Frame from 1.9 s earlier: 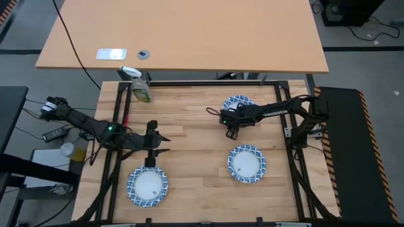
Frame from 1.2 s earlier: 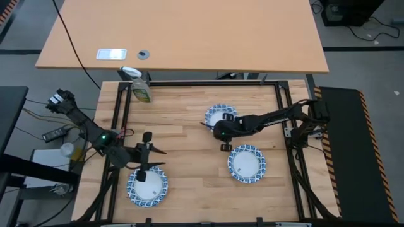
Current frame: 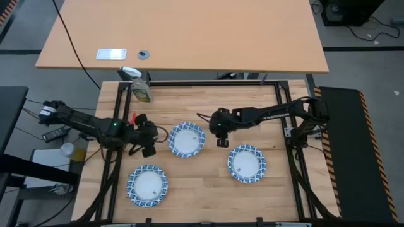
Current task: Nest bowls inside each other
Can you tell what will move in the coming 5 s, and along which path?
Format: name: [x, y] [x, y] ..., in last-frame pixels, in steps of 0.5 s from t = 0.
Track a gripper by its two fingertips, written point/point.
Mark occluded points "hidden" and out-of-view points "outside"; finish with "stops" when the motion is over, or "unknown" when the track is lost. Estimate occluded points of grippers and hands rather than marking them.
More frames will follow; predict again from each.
blue patterned paper bowl: [187, 139] [187, 139] [185, 141] [184, 143] [175, 159] [162, 175] [153, 183] [147, 185] stops
robot's left gripper: [157, 131]/[159, 139] [163, 133]/[163, 140] [167, 136]/[168, 142] [170, 140]/[171, 147] [164, 152]/[164, 159] [151, 173]/[150, 181] [129, 185]/[130, 192] [124, 179]/[125, 186] [130, 168]/[132, 176] [146, 174]/[147, 182] [147, 175]/[147, 182]
robot's right gripper: [214, 135]/[214, 129] [211, 138]/[212, 132] [202, 140]/[202, 135] [198, 143]/[198, 138] [190, 157]/[189, 151] [179, 174]/[178, 167] [167, 179]/[166, 173] [173, 166]/[172, 159] [196, 161]/[195, 154] [237, 151]/[237, 143] [245, 151]/[247, 140]

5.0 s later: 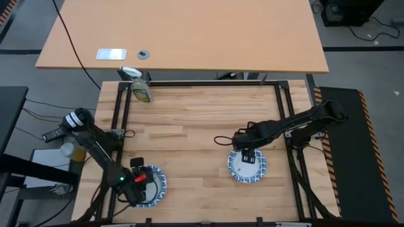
blue patterned paper bowl: [247, 164] [247, 164] [246, 164] [245, 165] [240, 166] [232, 167] [225, 168] [214, 169] [192, 174] [166, 182] [147, 185]
robot's left gripper: [147, 175]/[147, 182] [150, 181]/[149, 189] [149, 184]/[148, 192] [151, 179]/[150, 187] [153, 176]/[152, 184] [153, 176]/[152, 184] [153, 176]/[152, 184] [153, 177]/[152, 186] [148, 161]/[147, 170] [143, 153]/[141, 162] [142, 153]/[139, 162]
robot's right gripper: [245, 151]/[247, 140] [247, 152]/[249, 140] [251, 150]/[254, 139] [248, 150]/[250, 144] [239, 152]/[240, 148] [238, 151]/[239, 149] [228, 153]/[229, 151] [220, 153]/[220, 151] [195, 160]/[195, 158] [167, 169]/[166, 167] [152, 169]/[152, 167]

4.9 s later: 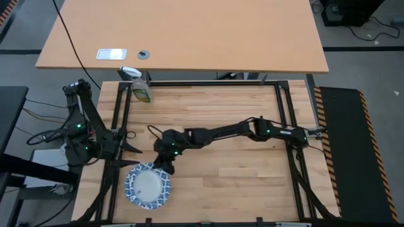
robot's left gripper: [142, 153]/[139, 163] [141, 151]/[139, 160] [141, 151]/[139, 161] [148, 174]/[146, 182] [157, 160]/[156, 169] [145, 134]/[144, 143] [144, 134]/[142, 142] [148, 145]/[145, 153] [142, 163]/[137, 171] [144, 156]/[141, 164] [146, 154]/[142, 162]
robot's right gripper: [153, 169]/[153, 166] [150, 165]/[151, 162] [153, 159]/[153, 151] [179, 157]/[178, 150] [210, 134]/[210, 128] [235, 116]/[236, 110] [248, 111]/[249, 105] [251, 115]/[251, 109] [257, 115]/[257, 110] [260, 112]/[261, 106] [260, 112]/[261, 106]

